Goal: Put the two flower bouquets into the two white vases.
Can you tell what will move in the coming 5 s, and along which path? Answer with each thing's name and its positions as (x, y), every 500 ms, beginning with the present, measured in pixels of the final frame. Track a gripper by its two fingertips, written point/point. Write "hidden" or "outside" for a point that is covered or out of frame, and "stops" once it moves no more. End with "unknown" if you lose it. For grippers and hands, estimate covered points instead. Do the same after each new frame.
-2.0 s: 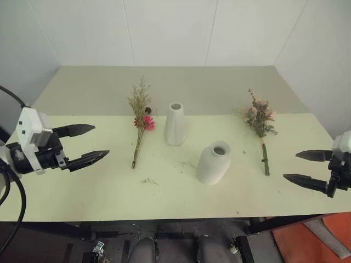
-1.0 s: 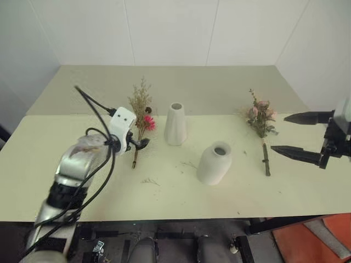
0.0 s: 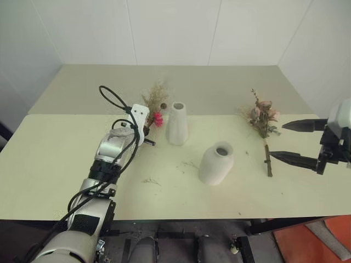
dried bouquet with bright pink daisy: (152, 117) (122, 48) (135, 34) (147, 31) (161, 33) (170, 38) (180, 47) (187, 55) (187, 61) (187, 69) (188, 73)
left gripper: (145, 129)/(149, 130) (127, 68)/(131, 67) (145, 50)/(147, 49) (156, 42)/(158, 41) (169, 45)/(172, 43) (177, 50)/(179, 48) (184, 59)/(187, 58) (189, 71)/(192, 70) (172, 80)/(180, 87) (149, 91)/(157, 110) (144, 104)/(146, 136)
right gripper: (281, 127)/(269, 153) (282, 129)/(270, 156) (288, 135)/(271, 161) (290, 135)/(271, 161) (295, 133)/(275, 158) (298, 131)/(277, 157) (295, 131)/(275, 158) (295, 133)/(275, 160) (296, 128)/(275, 153) (300, 120)/(276, 141) (288, 119)/(267, 138)

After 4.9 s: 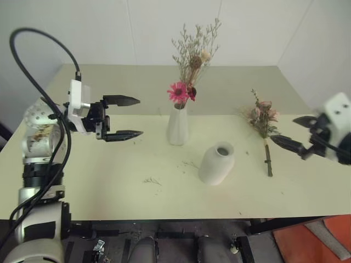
dried bouquet with pale pink roses: (264, 125) (262, 123) (264, 123) (276, 107) (269, 79) (262, 52) (261, 55) (258, 68) (250, 83) (221, 94) (214, 97)
left gripper: (140, 102)/(144, 133) (159, 113)/(157, 148) (157, 117)/(155, 152) (154, 119)/(154, 152) (150, 119)/(150, 151) (146, 119)/(147, 150) (144, 117)/(146, 148) (143, 117)/(145, 148) (143, 117)/(145, 148) (143, 116)/(144, 147) (130, 121)/(133, 151)
right gripper: (292, 120)/(270, 137) (273, 117)/(258, 140) (268, 131)/(263, 137) (277, 120)/(273, 124) (264, 102)/(260, 104) (251, 84)/(247, 84) (248, 88)/(244, 88) (243, 102)/(239, 102) (237, 113)/(228, 118) (246, 129)/(228, 142) (306, 133)/(287, 152)

